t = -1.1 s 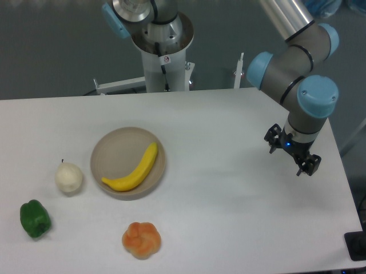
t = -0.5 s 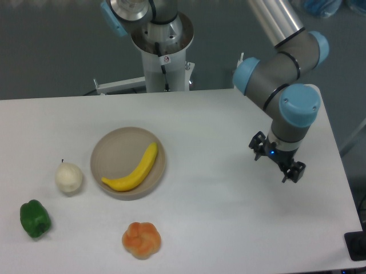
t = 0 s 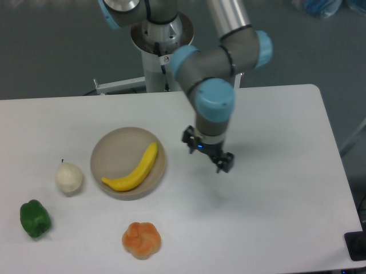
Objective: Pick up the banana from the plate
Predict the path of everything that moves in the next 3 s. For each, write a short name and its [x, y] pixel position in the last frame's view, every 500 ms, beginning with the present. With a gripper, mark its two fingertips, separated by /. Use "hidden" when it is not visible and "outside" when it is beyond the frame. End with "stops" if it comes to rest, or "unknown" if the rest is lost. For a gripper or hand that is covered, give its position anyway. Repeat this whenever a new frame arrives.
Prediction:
yellow banana: [135, 172] [135, 172] [135, 172] [134, 173] [135, 171] [169, 162] [218, 155]
round beige plate: [128, 163] [128, 163] [128, 163] [128, 164] [125, 171] stops
gripper: [229, 172]/[205, 154] [162, 171]/[137, 156] [151, 177]/[125, 165] [145, 182]/[126, 172] [135, 175]/[135, 175] [165, 161]/[164, 161] [243, 149]/[242, 149]

